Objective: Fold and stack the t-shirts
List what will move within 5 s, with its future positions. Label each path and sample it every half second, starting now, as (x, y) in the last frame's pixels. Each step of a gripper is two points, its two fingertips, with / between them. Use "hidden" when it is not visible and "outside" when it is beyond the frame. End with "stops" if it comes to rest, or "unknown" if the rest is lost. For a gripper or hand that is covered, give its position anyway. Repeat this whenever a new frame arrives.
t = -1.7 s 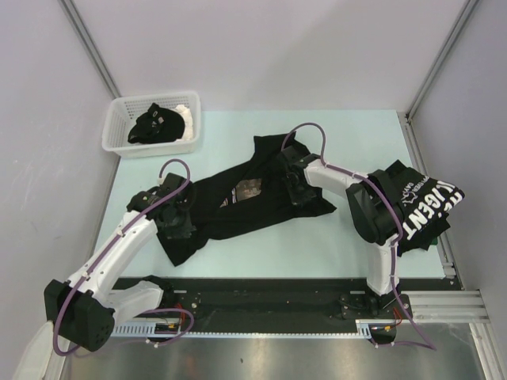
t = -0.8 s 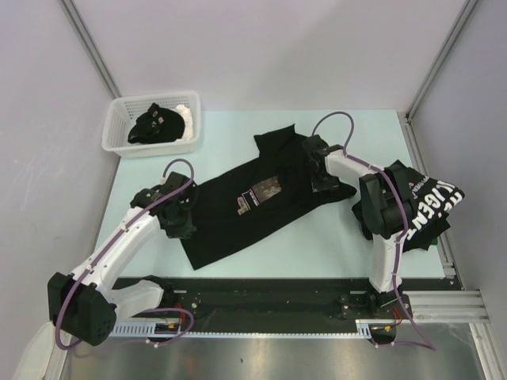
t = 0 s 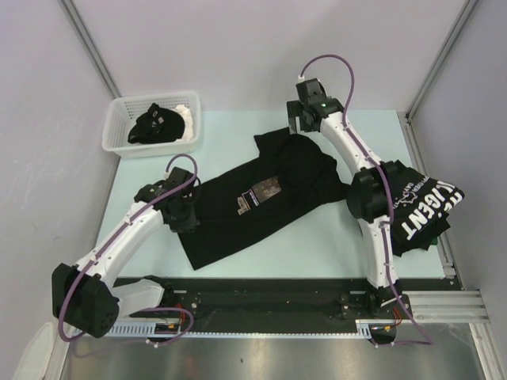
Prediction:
robot's left gripper: (191, 229)/(191, 229) (191, 226)/(194, 226) (190, 229)/(194, 228) (191, 230)/(195, 229) (192, 230)/(196, 229) (187, 227)/(198, 225) (162, 207)/(179, 201) (169, 201)/(183, 196) (161, 199)/(174, 194) (165, 202)/(173, 198) (170, 198)/(170, 198)
robot's right gripper: (298, 130)/(323, 127) (294, 124)/(316, 123) (286, 128)/(304, 128) (288, 128)/(297, 128) (292, 127)/(292, 127) (294, 135)/(294, 135) (298, 132)/(298, 132) stops

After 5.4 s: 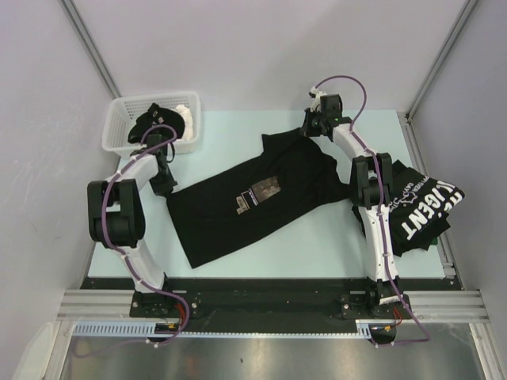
robot's left gripper: (166, 196)/(166, 196) (161, 189)/(161, 189) (161, 190)/(161, 190) (163, 197)/(163, 197) (167, 202)/(167, 202) (170, 213)/(170, 213) (173, 219)/(173, 219) (179, 230)/(179, 230) (180, 232)/(180, 232) (176, 238)/(182, 235) (175, 230)/(181, 227)
robot's right gripper: (301, 133)/(301, 133) (302, 126)/(302, 126) (304, 121)/(304, 121) (317, 124)/(317, 124) (325, 138)/(325, 138) (328, 149)/(328, 149) (332, 163)/(332, 163) (335, 173)/(335, 173) (331, 173)/(339, 174) (329, 165)/(348, 168) (324, 149)/(349, 153)

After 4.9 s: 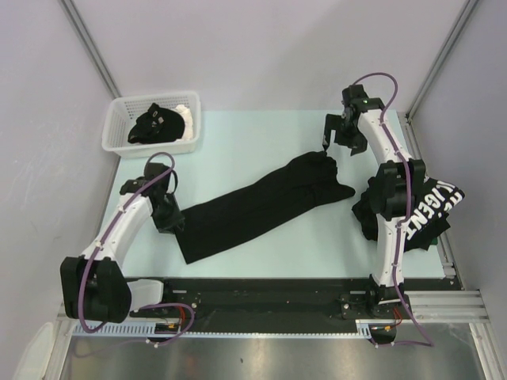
robot's left gripper: (174, 232)/(181, 229) (178, 222)/(185, 219) (177, 223)/(184, 220) (177, 223)/(184, 221) (177, 223)/(184, 220) (178, 226)/(185, 223) (181, 227)/(188, 224) stops
robot's right gripper: (326, 151)/(350, 154) (290, 157)/(313, 158) (288, 160)/(301, 160) (288, 164)/(298, 164) (291, 168)/(295, 168) (293, 170)/(293, 170) (298, 170)/(298, 170) (301, 186)/(301, 186) (302, 196)/(302, 196) (298, 198)/(313, 199) (311, 173)/(323, 175)

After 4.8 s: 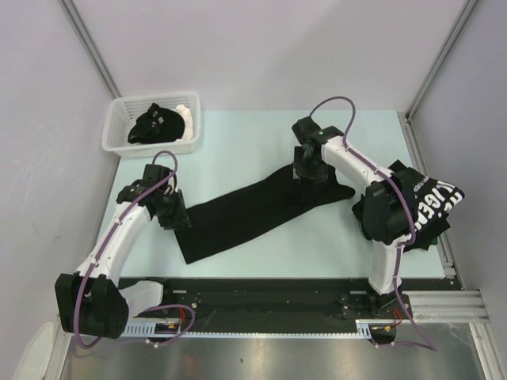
robot's right gripper: (300, 182)/(315, 183) (316, 178)/(327, 179) (306, 160)/(316, 161) (306, 173)/(316, 173) (315, 174)/(315, 174) (317, 175)/(317, 175) (323, 182)/(323, 182) (318, 178)/(321, 178) (317, 143)/(317, 143) (317, 164)/(325, 165) (330, 175)/(338, 176)

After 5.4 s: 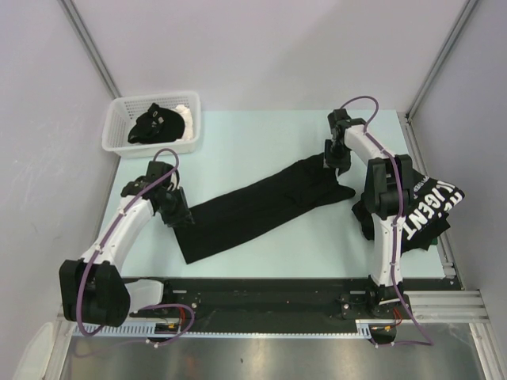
black t-shirt with small chest graphic: (261, 206) (261, 206) (261, 205) (259, 203) (255, 199) (250, 197) (252, 193) (255, 190) stops
robot's left gripper: (187, 224)/(193, 222) (185, 226)/(191, 223) (184, 228)/(190, 225) (182, 230)/(189, 228) (181, 233)/(187, 230) (180, 235)/(187, 232) (181, 235)/(188, 232) (181, 235)/(188, 233) (187, 231)/(193, 229) (204, 239)/(211, 238) (199, 240)/(209, 238)
robot's right gripper: (329, 174)/(339, 174) (330, 177)/(332, 178) (330, 177)/(331, 177) (327, 170)/(327, 170) (314, 155)/(315, 155) (285, 145)/(287, 145) (293, 137)/(293, 137) (302, 137)/(306, 138) (299, 137)/(320, 138) (305, 105)/(331, 103) (305, 128)/(331, 126)

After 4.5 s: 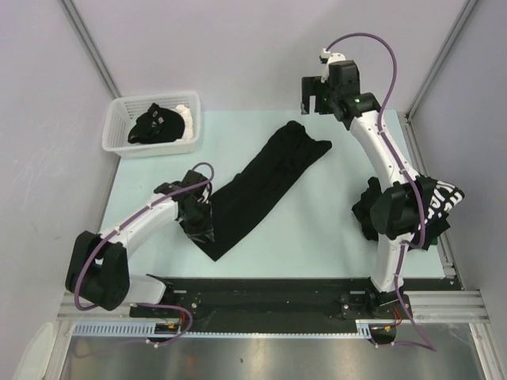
robot's left gripper: (205, 240)/(212, 239) (198, 239)/(208, 238) (199, 239)/(208, 238) (204, 239)/(204, 239) (203, 238)/(203, 238) (205, 240)/(205, 240) (212, 244)/(212, 244) (211, 250)/(217, 249) (210, 253)/(218, 252) (211, 256)/(220, 256) (218, 256)/(218, 256)
robot's right gripper: (304, 106)/(330, 104) (305, 128)/(331, 125) (311, 124)/(338, 121) (310, 126)/(337, 123) (307, 127)/(334, 124) (304, 128)/(331, 125) (304, 129)/(330, 126) (304, 130)/(330, 128) (305, 135)/(331, 132) (310, 133)/(336, 131) (315, 134)/(342, 132)

